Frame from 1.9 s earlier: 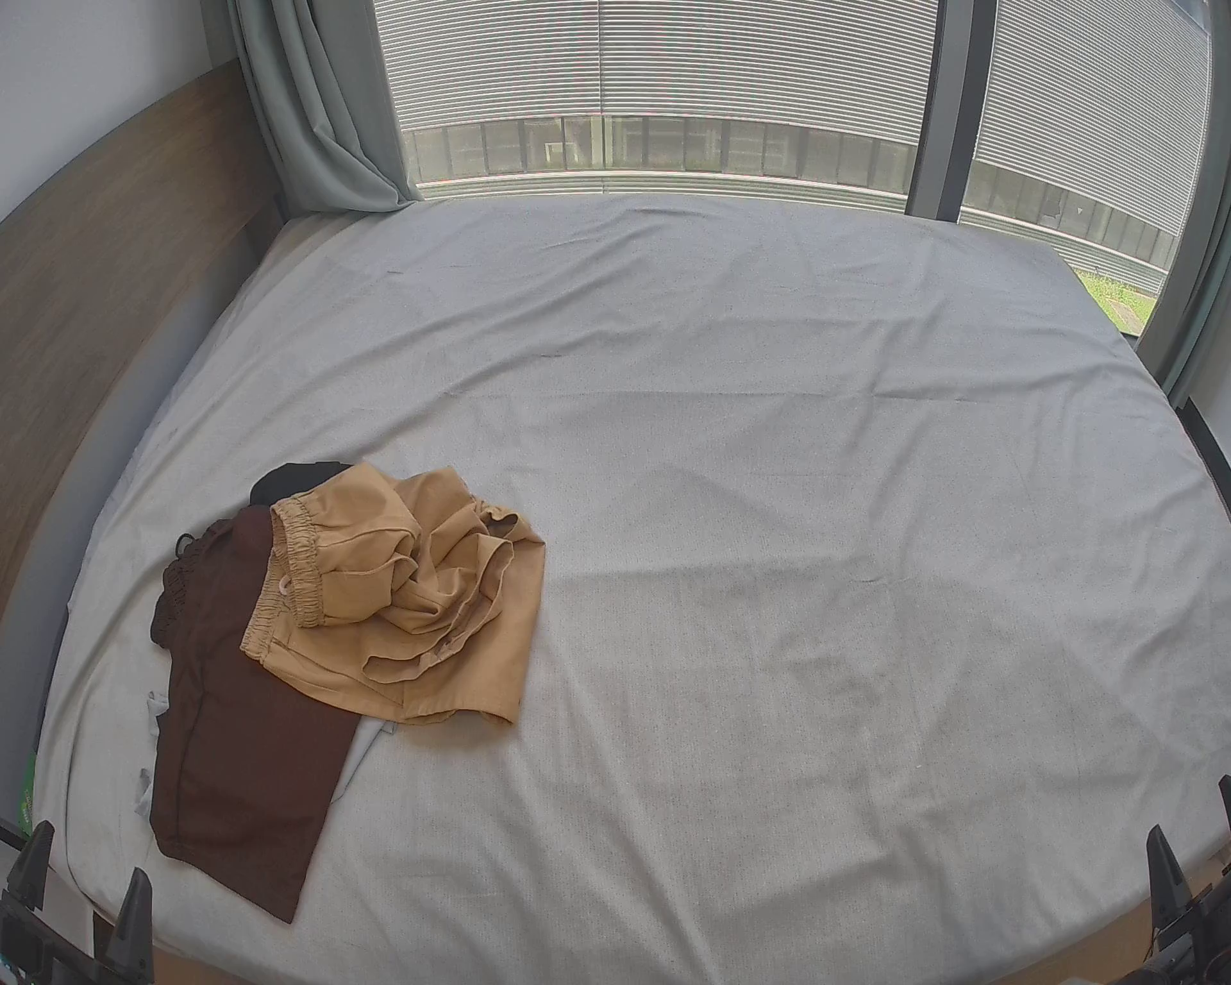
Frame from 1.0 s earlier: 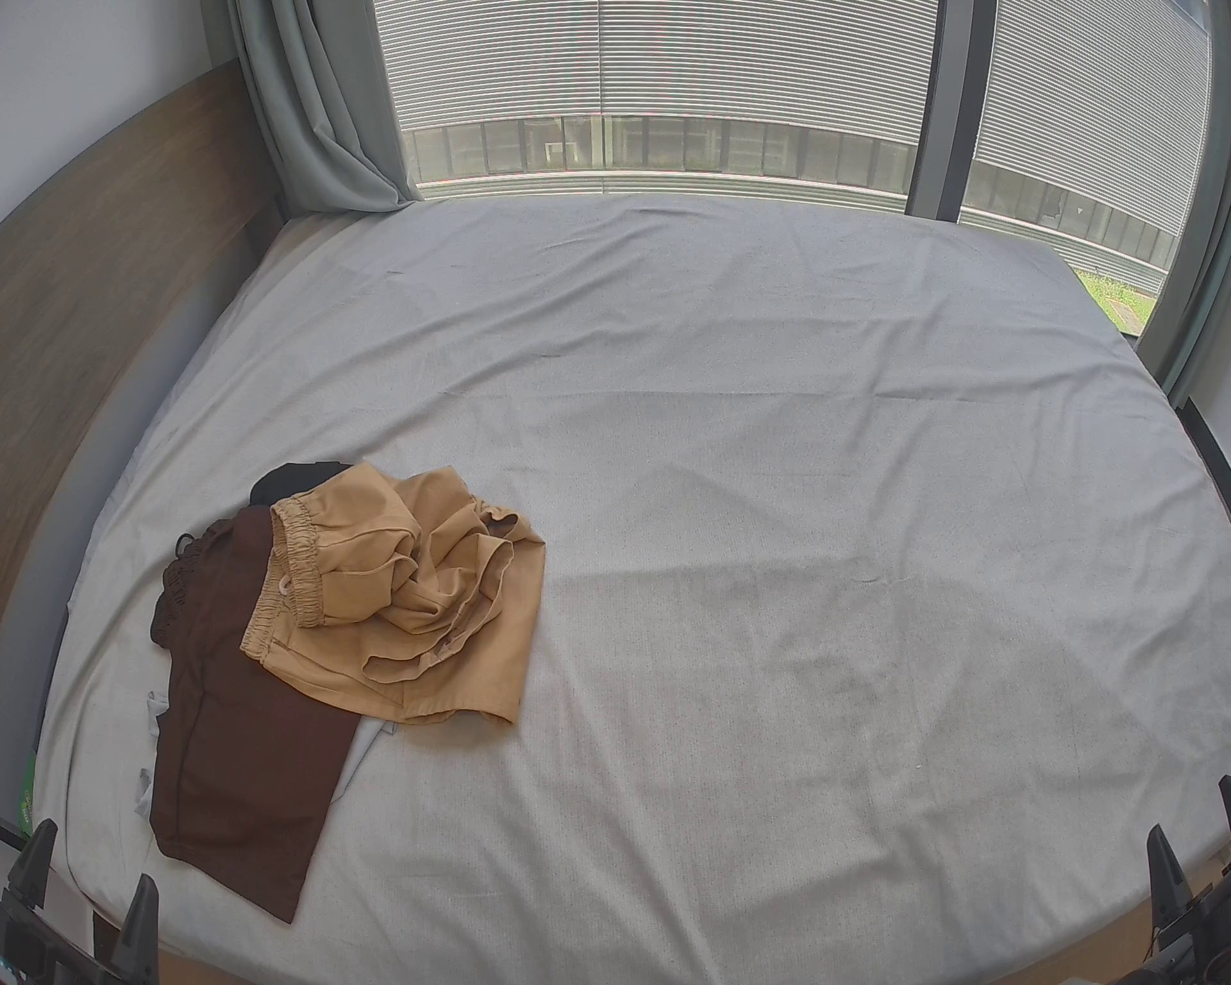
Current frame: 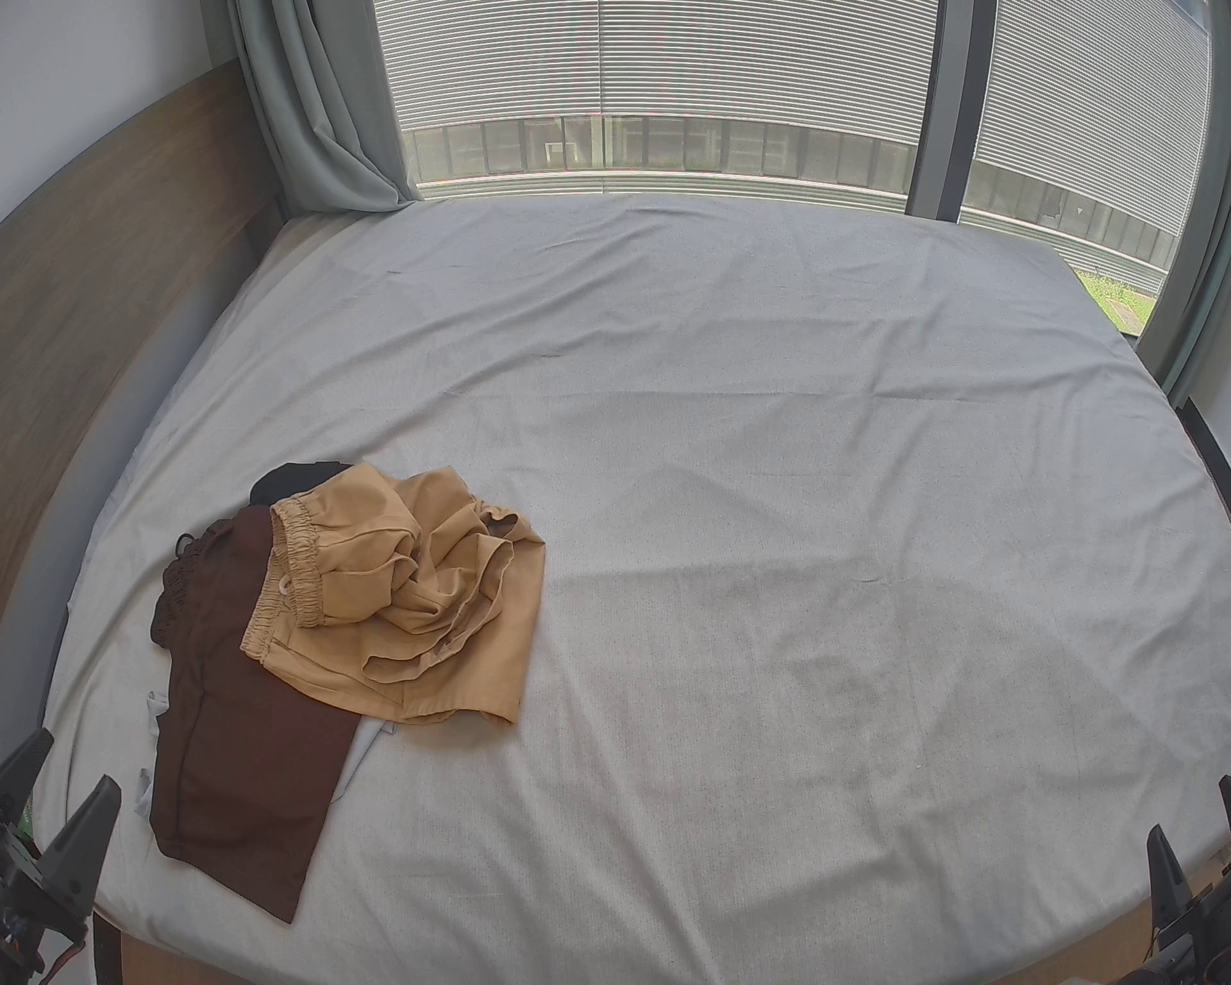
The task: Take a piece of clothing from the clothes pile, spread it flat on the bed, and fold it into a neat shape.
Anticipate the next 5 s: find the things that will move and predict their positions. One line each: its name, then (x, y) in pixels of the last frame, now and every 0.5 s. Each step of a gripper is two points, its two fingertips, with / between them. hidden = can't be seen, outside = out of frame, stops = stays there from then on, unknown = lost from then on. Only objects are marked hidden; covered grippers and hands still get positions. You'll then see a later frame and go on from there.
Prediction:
robot's left gripper: (50, 735)/(112, 783) (114, 729)/(176, 788) (153, 673)/(208, 689) (167, 633)/(215, 626) (186, 586)/(235, 570) (212, 571)/(263, 549) (243, 556)/(292, 534) (265, 567)/(317, 552) (282, 565)/(334, 552) (308, 566)/(359, 557) (328, 566)/(380, 561)

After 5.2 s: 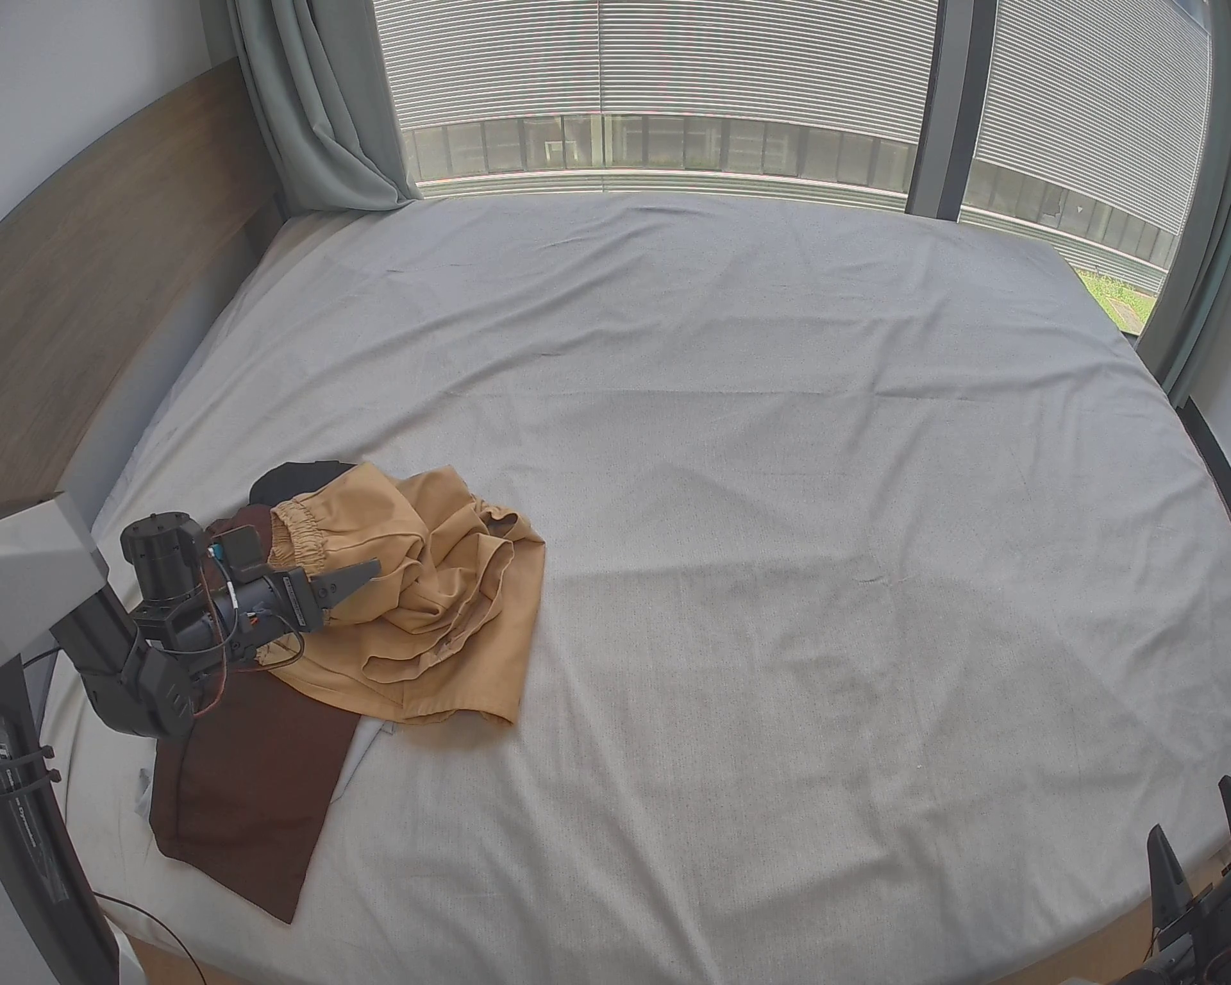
tan drawstring shorts: (402, 596) (404, 596) (404, 596) (405, 595) (408, 590) (411, 583) (413, 573) (452, 563) (515, 565) (588, 574) (647, 591)
robot's left gripper: (335, 572)/(377, 568) (349, 563)/(351, 563) (336, 562)/(339, 561) (329, 559)/(331, 559) (324, 544)/(327, 543) (338, 485)/(341, 482) (369, 430)/(372, 426) (436, 402)/(439, 397) (535, 366)/(538, 360) (665, 385)/(669, 380) (773, 407)/(779, 403)

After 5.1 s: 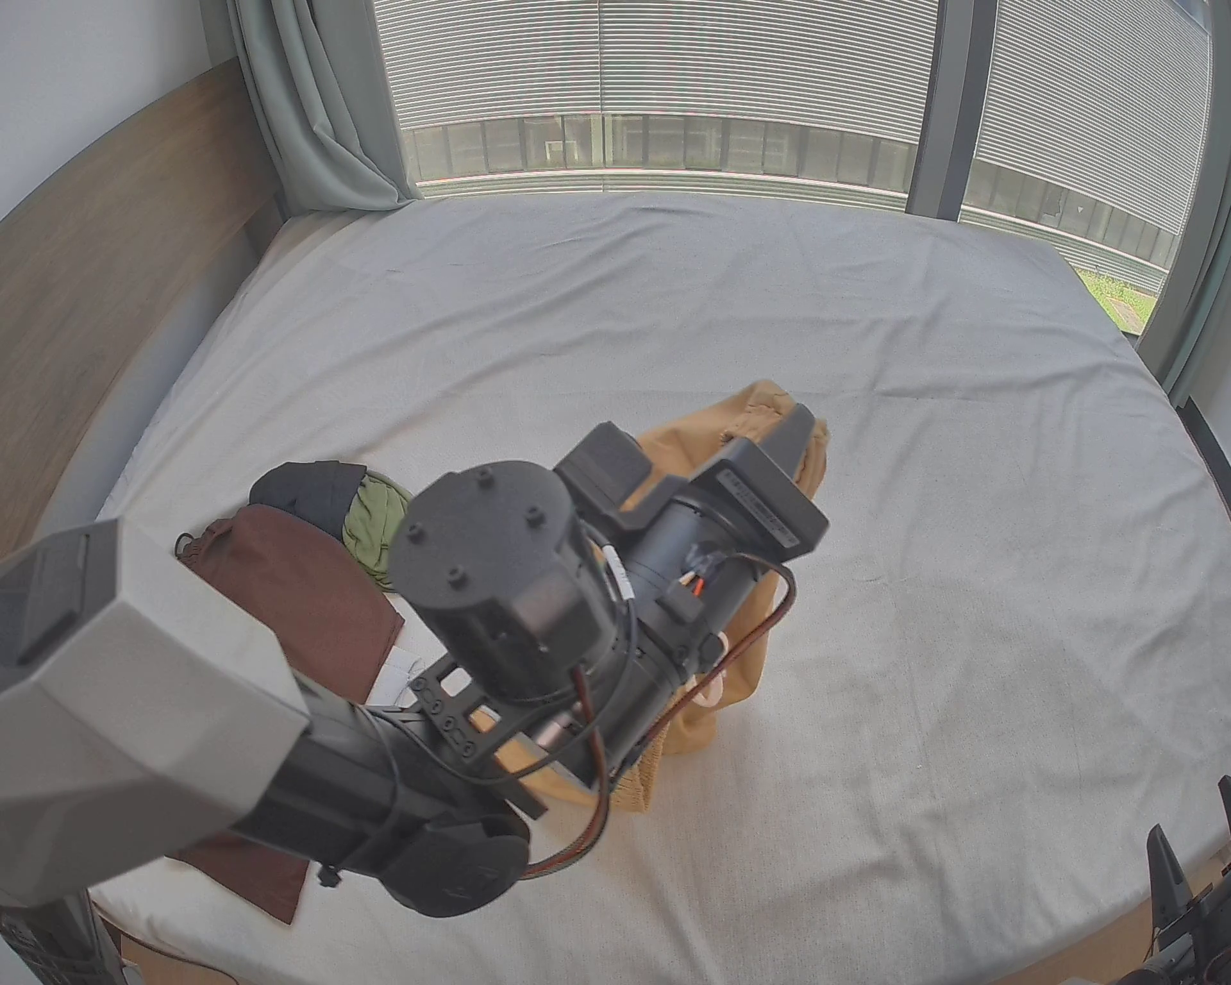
tan drawstring shorts: (658, 594) (729, 611) (822, 584) (823, 579) (710, 624) (666, 659) (659, 668) (651, 670) (642, 671) stops
robot's left gripper: (798, 421)/(804, 417) (919, 444)/(926, 440) (1000, 335)/(1006, 330) (833, 250)/(837, 242) (658, 422)/(662, 417) (583, 518)/(587, 515) (527, 565)/(532, 564) (456, 565)/(461, 565) (436, 574)/(440, 574) (428, 571)/(432, 570) (424, 558)/(428, 557)

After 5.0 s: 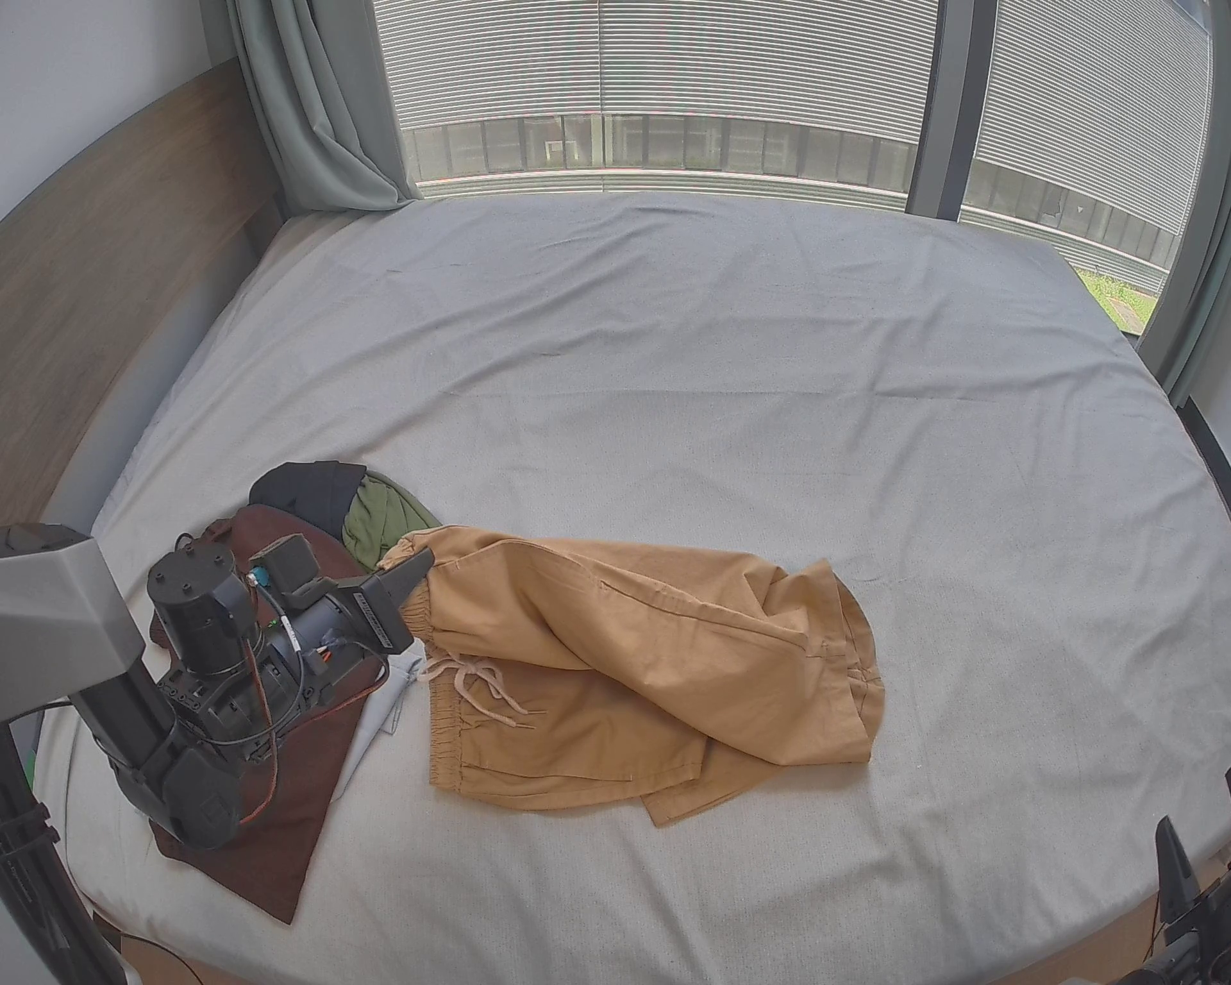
robot's right gripper: (1165, 818)/(1230, 770) (1212, 744)/outside (1171, 664)/(1222, 616) (1096, 650)/(1149, 605) (1030, 642)/(1085, 605) (967, 602)/(1017, 584) (905, 608)/(958, 602) (872, 618)/(926, 620) (847, 634)/(901, 635) (833, 651)/(888, 654) (825, 663)/(879, 665)

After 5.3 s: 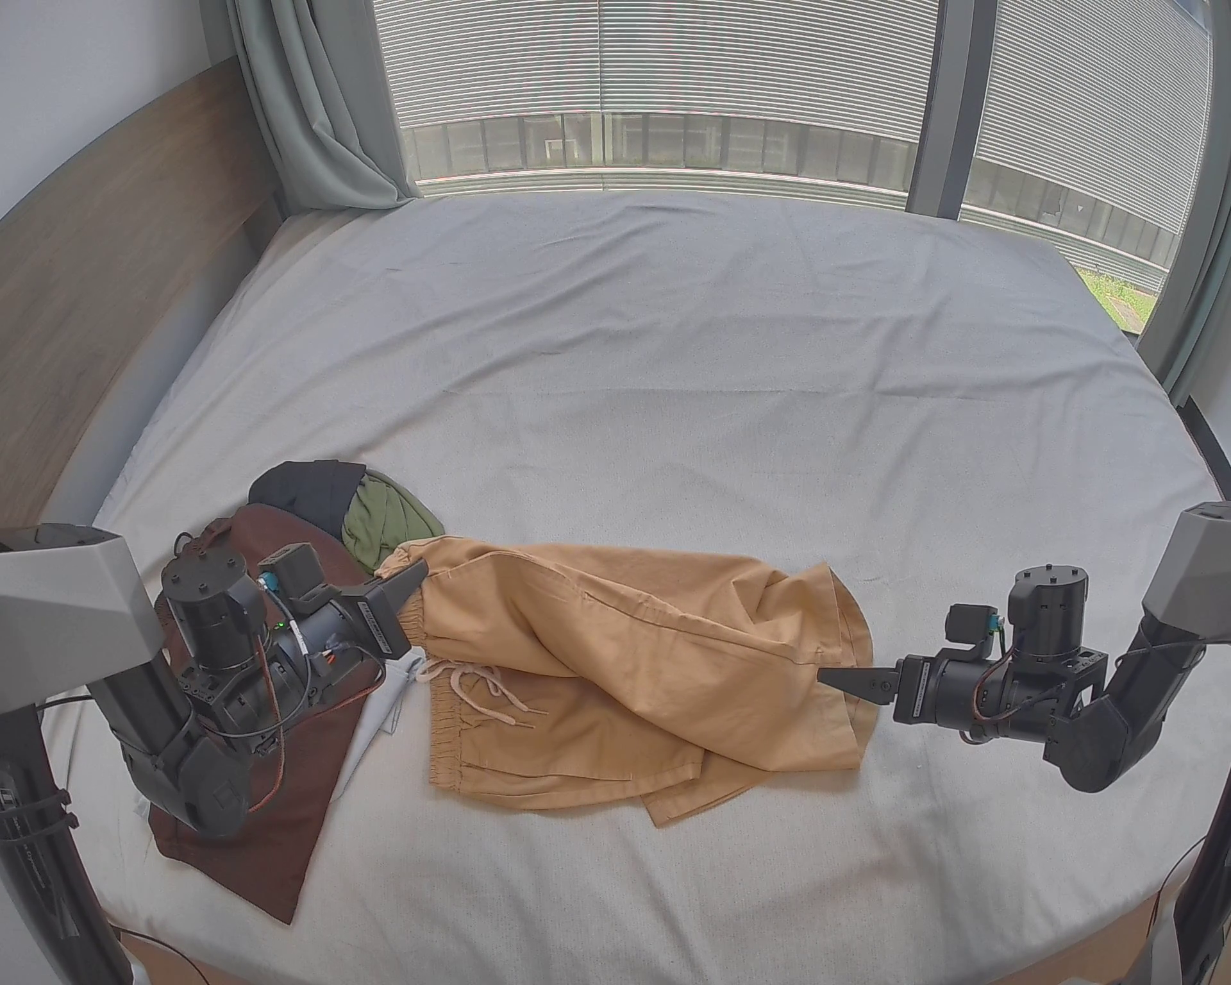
robot's right gripper: (821, 669)/(875, 672) (808, 659)/(860, 662) (798, 642)/(846, 647) (816, 661)/(818, 662) (820, 677)/(822, 677) (855, 658)/(856, 658) (852, 658)/(853, 658) (820, 668)/(845, 669) (787, 682)/(814, 680) (771, 684)/(801, 679) (790, 678)/(791, 678)

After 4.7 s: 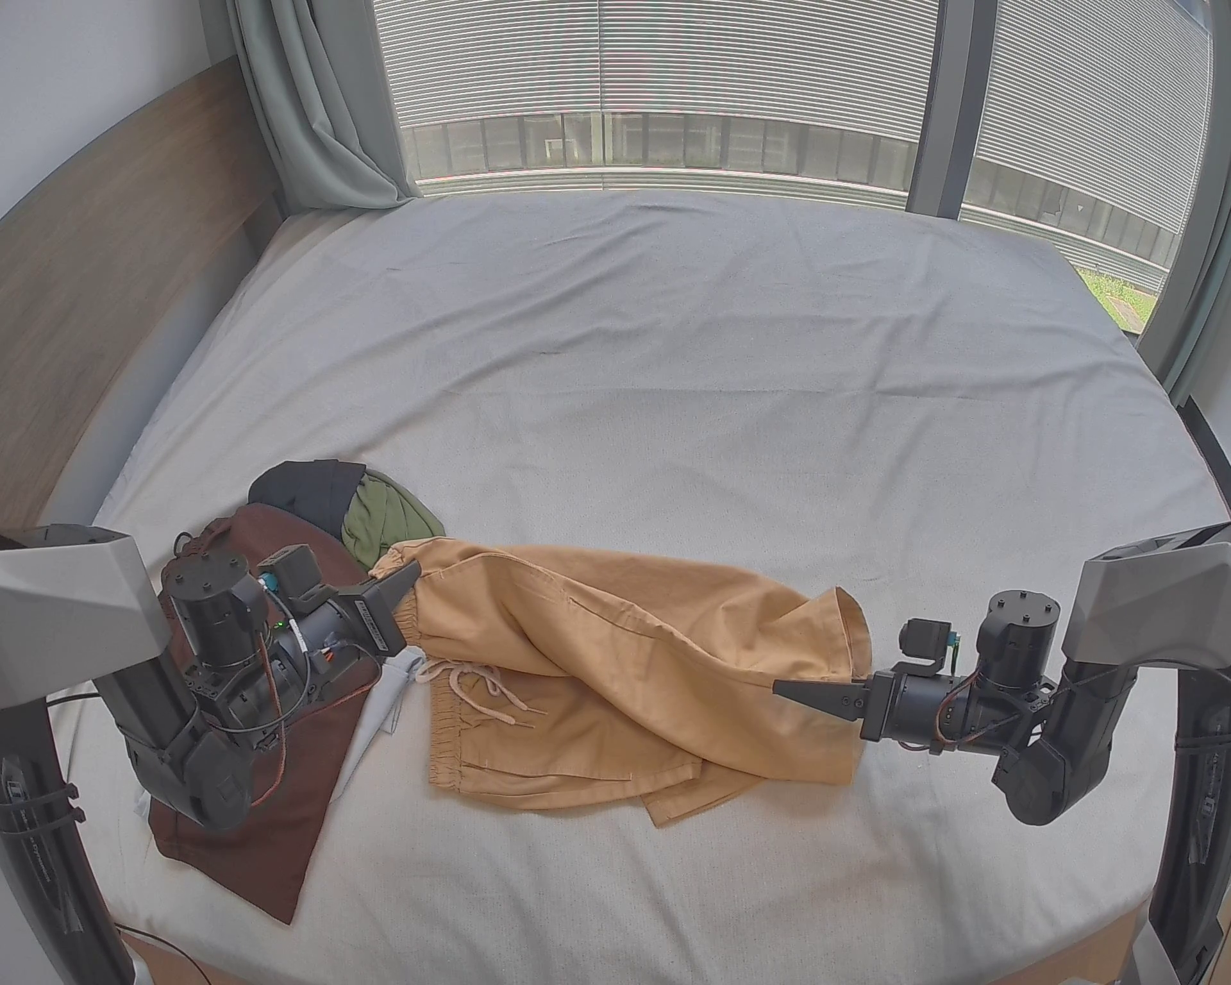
tan drawstring shorts: (627, 677) (623, 673) (620, 662) (619, 651) (621, 645) (623, 641) (625, 637) (632, 626) (637, 614) (641, 608) (643, 604)
robot's left gripper: (414, 570)/(418, 569) (411, 557)/(415, 557) (413, 523)/(418, 523) (414, 503)/(418, 503) (409, 494)/(413, 494) (402, 493)/(406, 494) (380, 496)/(383, 497) stops
robot's right gripper: (776, 682)/(797, 678) (797, 668)/(798, 668) (814, 633)/(815, 633) (833, 594)/(835, 593) (845, 571)/(846, 571) (854, 552)/(854, 551) (865, 516)/(866, 515) (889, 486)/(891, 486) (909, 461)/(910, 461) (930, 444)/(931, 444) (936, 440)/(937, 441)

